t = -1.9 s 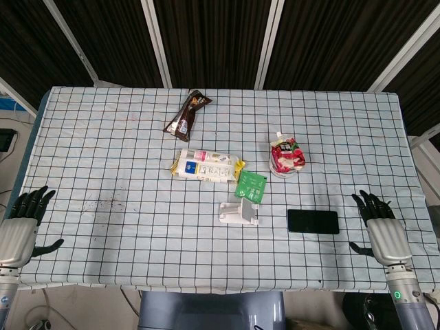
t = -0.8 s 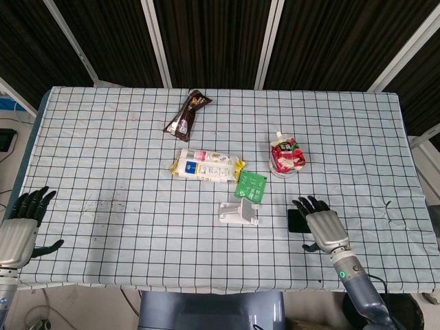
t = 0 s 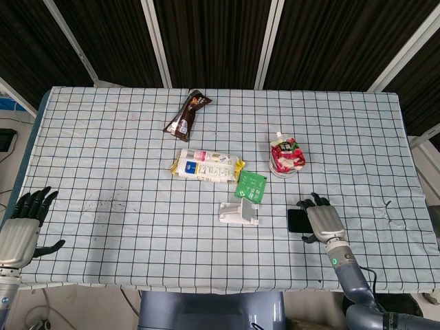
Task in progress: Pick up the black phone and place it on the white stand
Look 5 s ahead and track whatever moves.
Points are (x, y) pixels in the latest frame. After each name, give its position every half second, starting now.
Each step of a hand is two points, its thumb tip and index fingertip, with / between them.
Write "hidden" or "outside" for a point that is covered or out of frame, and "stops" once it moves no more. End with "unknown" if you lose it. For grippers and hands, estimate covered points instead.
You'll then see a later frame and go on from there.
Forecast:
black phone: (313, 221) (313, 221) (313, 221) (313, 221) (313, 222) (313, 223) (313, 221) (310, 210) (298, 203) (279, 199) (264, 200)
right robot hand: (302, 237)/(297, 204) (302, 235)/(299, 203) (303, 234)/(300, 204) (303, 234)/(301, 206) (304, 235)/(302, 207) (304, 237)/(302, 208) (304, 234)/(302, 207) (299, 222)/(301, 194) (289, 215)/(292, 186) (274, 213)/(277, 184) (260, 214)/(265, 186)

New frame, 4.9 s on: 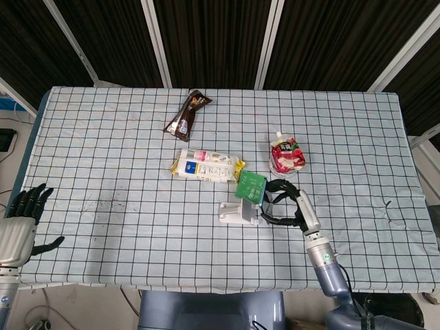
black phone: (266, 200) (253, 203) (257, 197) (256, 196) (258, 196) (260, 198) (260, 200) (258, 202) (257, 203) (254, 204) (254, 205)
right robot hand: (261, 214)/(266, 186) (252, 216)/(256, 188) (255, 208)/(260, 182) (254, 206)/(261, 181) (257, 205)/(264, 181) (258, 208)/(265, 184) (258, 211)/(264, 186) (257, 212)/(263, 188) (255, 214)/(262, 190) stops

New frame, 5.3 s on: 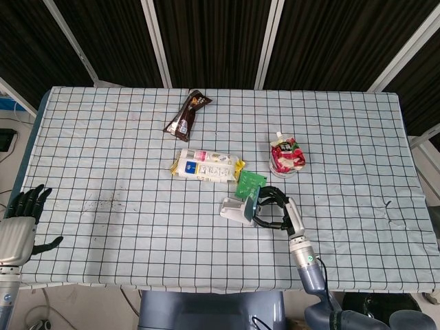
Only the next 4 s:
black phone: (254, 205) (255, 205) (256, 205) (257, 205) (252, 207) (243, 206) stops
right robot hand: (254, 217)/(260, 192) (253, 217)/(259, 192) (253, 217)/(259, 191) (252, 218)/(259, 191) (249, 220)/(256, 189) (246, 219)/(261, 174) (263, 211)/(286, 161) (302, 217)/(322, 166) (334, 239)/(339, 189)

